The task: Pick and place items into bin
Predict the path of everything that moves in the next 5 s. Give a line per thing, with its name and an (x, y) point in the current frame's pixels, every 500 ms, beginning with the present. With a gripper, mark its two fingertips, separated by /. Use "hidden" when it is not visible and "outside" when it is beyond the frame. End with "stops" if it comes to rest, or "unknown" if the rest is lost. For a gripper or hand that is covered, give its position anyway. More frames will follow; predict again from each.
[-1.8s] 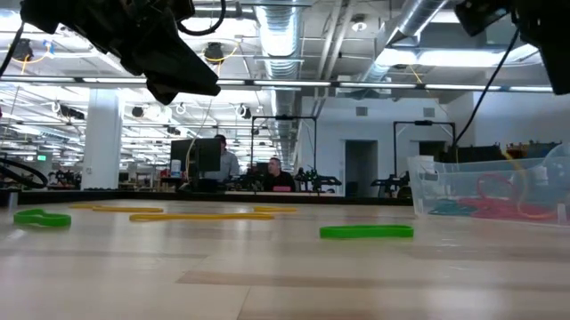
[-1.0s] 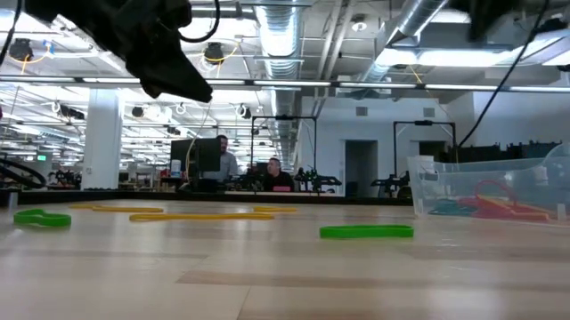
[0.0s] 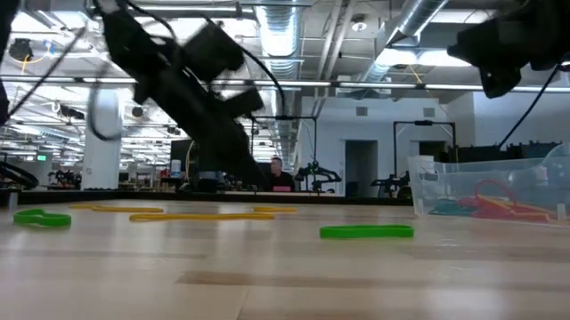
yellow rubber band: (274, 210) (274, 210) (274, 210) (363, 144) (378, 114) (469, 142) (517, 150) (531, 172) (525, 208) stops
robot's left gripper: (266, 185)/(266, 187) (266, 212)/(268, 213) (260, 221)/(260, 222) (371, 95)/(371, 95) (405, 65)/(405, 65) (506, 108)/(506, 108) (520, 99)/(520, 99) (539, 124)/(541, 124) (499, 145)/(510, 143) outside (250, 12)/(248, 7)
robot's right gripper: (457, 39)/(449, 50) (458, 52)/(449, 61) (458, 51)/(449, 61) (445, 35)/(439, 46) (435, 7)/(430, 20) outside outside outside outside outside outside/(433, 1)

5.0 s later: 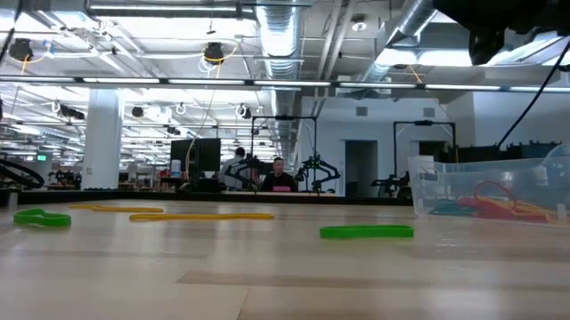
yellow rubber band: (201, 217) (201, 217) (201, 217) (201, 217) (202, 216) (204, 215) (206, 214) (256, 193) (322, 165) (324, 160) (325, 156)
robot's left gripper: (250, 12)/(248, 7) (219, 58)/(215, 53) (213, 86)/(209, 81) (215, 106)/(213, 102) (240, 184)/(239, 185) (238, 213)/(239, 216) (239, 215)/(239, 216) (264, 197)/(264, 197) (340, 101)/(340, 101) (342, 98)/(342, 98) (336, 100)/(336, 100)
robot's right gripper: outside/(433, 1) (440, 2)/(432, 15) (439, 4)/(432, 16) (439, 4)/(432, 17) (439, 4)/(432, 17) (439, 6)/(432, 18) (439, 5)/(432, 18) (423, 19)/(419, 30) (385, 59)/(384, 68) (332, 80)/(337, 87) (332, 108)/(336, 110)

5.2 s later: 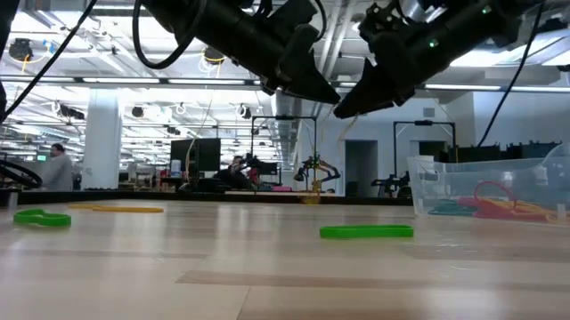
yellow rubber band: (326, 155) (356, 149) (398, 146) (490, 158) (508, 187) (522, 192) (537, 198) stops
yellow rubber band: (117, 209) (117, 209) (117, 209) (117, 209) (117, 209) (117, 209) (117, 209) (117, 209) (117, 209) (117, 209) (138, 206)
robot's left gripper: (336, 100)/(336, 100) (333, 106)/(333, 106) (310, 130)/(315, 131) (303, 137)/(310, 138) (303, 137)/(310, 137) (295, 144)/(301, 146) (181, 188)/(179, 195) (141, 200)/(136, 206) (139, 219)/(130, 224) (138, 223)/(133, 225) (143, 220)/(143, 220)
robot's right gripper: (334, 114)/(338, 116) (342, 122)/(343, 122) (388, 85)/(388, 85) (481, 111)/(481, 111) (506, 151)/(506, 151) (504, 157)/(507, 157) (445, 132)/(447, 132) (411, 113)/(412, 114) stops

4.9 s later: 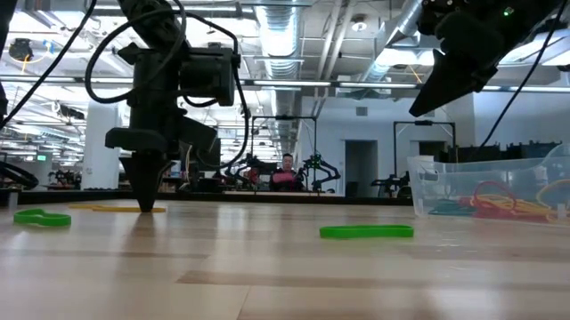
yellow rubber band: (118, 209) (191, 197) (218, 183) (213, 178) (198, 148) (194, 124) (210, 122) (211, 113) (212, 128) (245, 158) (356, 143)
robot's left gripper: (139, 223)/(139, 223) (211, 180)/(211, 180) (244, 134)/(244, 134) (224, 136)/(224, 136) (219, 123)/(219, 123) (194, 34)/(194, 34) (213, 42)/(213, 42) (231, 35)/(231, 35) (230, 44)/(230, 44) (216, 80)/(216, 79) (203, 113)/(203, 115)
robot's right gripper: (411, 114)/(413, 115) (371, 110)/(372, 110) (290, 97)/(289, 97) (247, 142)/(245, 134) (266, 147)/(265, 135) (252, 107)/(250, 101) (221, 44)/(223, 46) (225, 51)/(225, 53) (230, 65)/(230, 66) (255, 102)/(255, 102) (365, 98)/(365, 98)

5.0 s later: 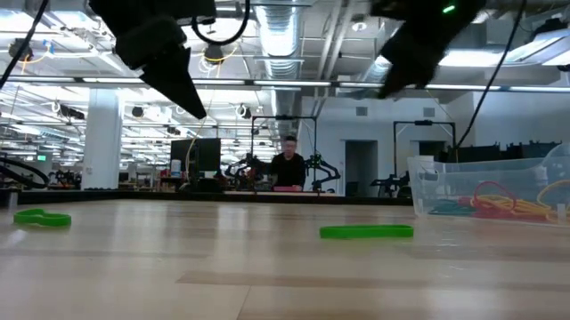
yellow rubber band: (515, 208) (515, 208) (515, 208) (512, 208) (505, 210) (499, 211) stops
yellow rubber band: (525, 208) (525, 208) (525, 208) (523, 208) (518, 209) (513, 210) stops
yellow rubber band: (363, 142) (461, 168) (499, 198) (496, 197) (487, 202) (481, 205) stops
robot's left gripper: (202, 115)/(202, 117) (196, 143)/(196, 148) (198, 143)/(198, 147) (198, 143)/(198, 147) (209, 138)/(209, 142) (180, 157)/(173, 157) (65, 171)/(49, 167) (51, 202)/(34, 203) (57, 199)/(44, 199) (58, 198)/(46, 198) (64, 199)/(42, 199)
robot's right gripper: (374, 97)/(374, 97) (531, 146)/(531, 146) (539, 163)/(542, 160) (532, 167)/(535, 164) (491, 169)/(490, 169) (473, 156)/(471, 153) (416, 69)/(411, 70) (410, 62)/(405, 64) stops

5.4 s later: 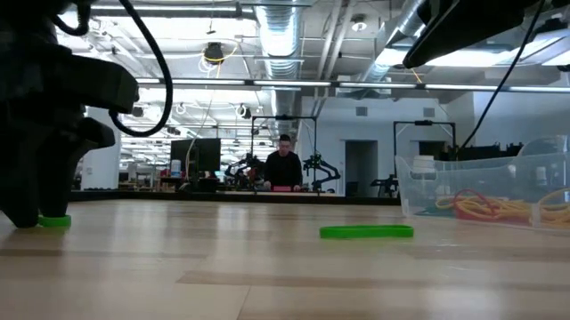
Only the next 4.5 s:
green rubber band: (42, 218) (104, 203) (166, 188) (216, 176) (217, 174) (218, 173) (216, 164) (231, 172) (215, 172) (217, 175)
robot's left gripper: (52, 223)/(26, 228) (65, 226)/(59, 227) (186, 170)/(186, 170) (233, 152)/(233, 152) (233, 150)/(233, 150) (232, 151)/(232, 151) (241, 149)/(241, 149) (239, 152)/(239, 152) stops
robot's right gripper: (412, 63)/(406, 65) (407, 64)/(402, 66) (344, 107)/(342, 107) (270, 141)/(268, 140) (242, 170)/(241, 166) (250, 169)/(249, 164) (237, 158)/(236, 153) (252, 173)/(249, 168) (247, 167)/(245, 162) (237, 158)/(236, 153)

